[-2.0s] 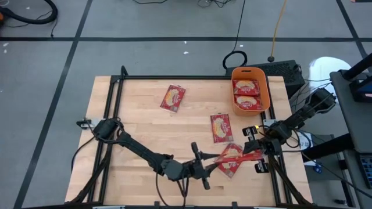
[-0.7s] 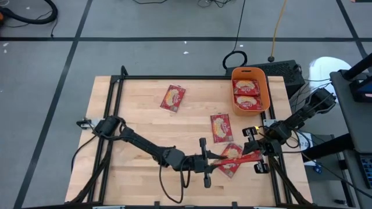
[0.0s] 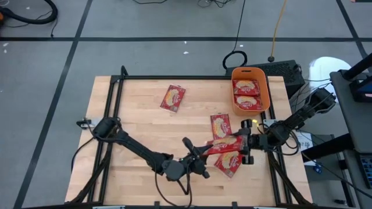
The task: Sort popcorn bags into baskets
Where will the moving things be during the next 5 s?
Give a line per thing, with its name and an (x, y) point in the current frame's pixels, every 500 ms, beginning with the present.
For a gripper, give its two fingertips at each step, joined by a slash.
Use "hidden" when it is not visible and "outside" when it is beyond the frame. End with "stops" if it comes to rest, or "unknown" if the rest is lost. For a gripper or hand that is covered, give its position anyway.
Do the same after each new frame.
red popcorn bag: (224, 145) (209, 140) (198, 128) (196, 136) (199, 134) (201, 134) (207, 126) (217, 116) (238, 101) (248, 99) (249, 100)
robot's left gripper: (214, 145)/(214, 146) (201, 140)/(201, 140) (189, 130)/(189, 131) (188, 137)/(189, 138) (190, 134)/(191, 135) (191, 133)/(191, 135) (186, 124)/(191, 133) (178, 114)/(184, 122) (182, 117)/(187, 124) (201, 127)/(204, 136) (203, 126)/(206, 134)
robot's right gripper: (230, 143)/(230, 135) (224, 132)/(229, 124) (211, 145)/(214, 136) (201, 139)/(201, 131) (200, 136)/(199, 130) (200, 134)/(200, 132) (205, 131)/(204, 130) (222, 115)/(222, 115) (243, 101)/(243, 100) (254, 99)/(254, 98) (254, 98)/(254, 97)

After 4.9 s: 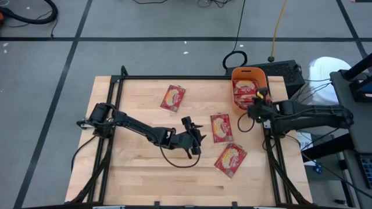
red popcorn bag: (221, 128) (221, 128) (221, 128) (221, 128) (221, 128) (221, 128) (221, 128) (221, 128) (216, 133) (210, 139) (210, 139)
robot's left gripper: (203, 126)/(206, 134) (204, 124)/(207, 133) (204, 124)/(206, 133) (203, 124)/(206, 133) (203, 124)/(206, 133) (197, 122)/(200, 130) (197, 132)/(199, 141) (199, 140)/(202, 149) (198, 142)/(201, 151) (199, 144)/(202, 153) (209, 149)/(210, 153)
robot's right gripper: (253, 98)/(253, 97) (251, 99)/(251, 98) (250, 103)/(250, 100) (249, 103)/(250, 98) (240, 100)/(241, 99) (227, 111)/(227, 110) (224, 134)/(224, 133) (222, 127)/(222, 127) (210, 138)/(210, 137) (208, 146)/(208, 145) (222, 147)/(222, 147)

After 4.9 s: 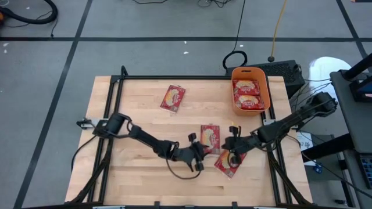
red popcorn bag: (210, 139) (210, 138) (204, 142) (204, 142) (204, 142) (204, 142) (204, 142) (204, 142) (204, 142) (203, 143) (202, 145)
robot's left gripper: (209, 147)/(210, 153) (203, 147)/(204, 149) (189, 143)/(190, 144) (193, 134)/(194, 136) (194, 137)/(195, 139) (193, 136)/(194, 138) (196, 135)/(196, 137) (195, 137)/(195, 139) (190, 136)/(190, 138) (195, 145)/(195, 148) (191, 149)/(194, 161)
robot's right gripper: (221, 148)/(221, 147) (220, 143)/(220, 142) (216, 149)/(216, 148) (210, 154)/(209, 149) (210, 152)/(208, 146) (211, 150)/(209, 145) (209, 149)/(207, 144) (207, 149)/(205, 145) (206, 147)/(206, 146) (205, 149)/(205, 148) (204, 149)/(203, 148)

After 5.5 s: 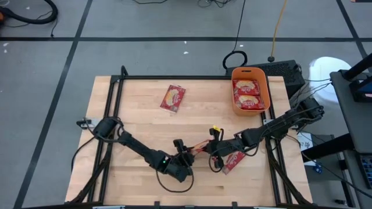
red popcorn bag: (201, 147) (202, 148) (204, 149) (204, 149) (211, 131) (222, 99) (236, 84) (243, 81) (245, 83) (245, 85) (246, 87)
robot's left gripper: (194, 146)/(196, 153) (195, 148)/(196, 150) (199, 150)/(199, 151) (197, 147)/(200, 155) (177, 133)/(183, 142) (170, 123)/(175, 128) (188, 129)/(191, 134) stops
robot's right gripper: (201, 150)/(201, 149) (205, 153)/(204, 148) (204, 149)/(203, 145) (205, 148)/(205, 147) (213, 132)/(213, 131) (226, 101)/(226, 100) (237, 84)/(238, 83) (244, 81)/(244, 80) (247, 81)/(247, 81) (247, 82)/(248, 81) (246, 85)/(246, 83)

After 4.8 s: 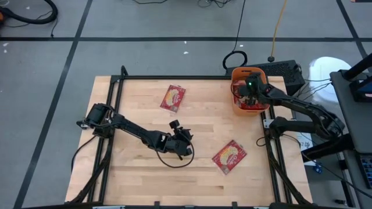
robot's left gripper: (190, 129)/(192, 134) (190, 131)/(193, 136) (190, 132)/(193, 137) (190, 132)/(193, 137) (191, 133)/(193, 138) (191, 133)/(193, 138) (187, 129)/(189, 134) (182, 122)/(184, 127) (188, 132)/(191, 138) (192, 150)/(194, 157) (191, 153)/(193, 160)
robot's right gripper: (247, 84)/(247, 83) (246, 85)/(248, 80) (251, 86)/(253, 81) (253, 81)/(254, 76) (253, 81)/(255, 77) (251, 79)/(256, 73) (230, 87)/(232, 85) (214, 116)/(214, 114) (215, 150)/(215, 148) (228, 171)/(228, 170) (234, 168)/(234, 166)

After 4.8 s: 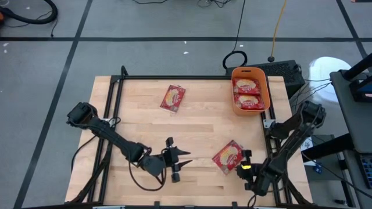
red popcorn bag: (229, 157) (227, 152) (226, 150) stops
robot's left gripper: (191, 153)/(193, 160) (193, 152)/(194, 159) (196, 145)/(198, 152) (198, 146)/(200, 152) (203, 152)/(204, 161) (210, 152)/(209, 159) (208, 154)/(208, 155) (209, 153)/(209, 154) (210, 155)/(210, 156) (205, 157)/(203, 164) (205, 150)/(203, 156)
robot's right gripper: (234, 170)/(234, 169) (230, 166)/(230, 161) (227, 164)/(227, 159) (227, 158)/(227, 156) (222, 159)/(222, 159) (220, 161)/(220, 161) (220, 162)/(220, 162) (220, 163)/(220, 158) (220, 157)/(220, 156) (220, 162)/(220, 162) (221, 163)/(221, 163)

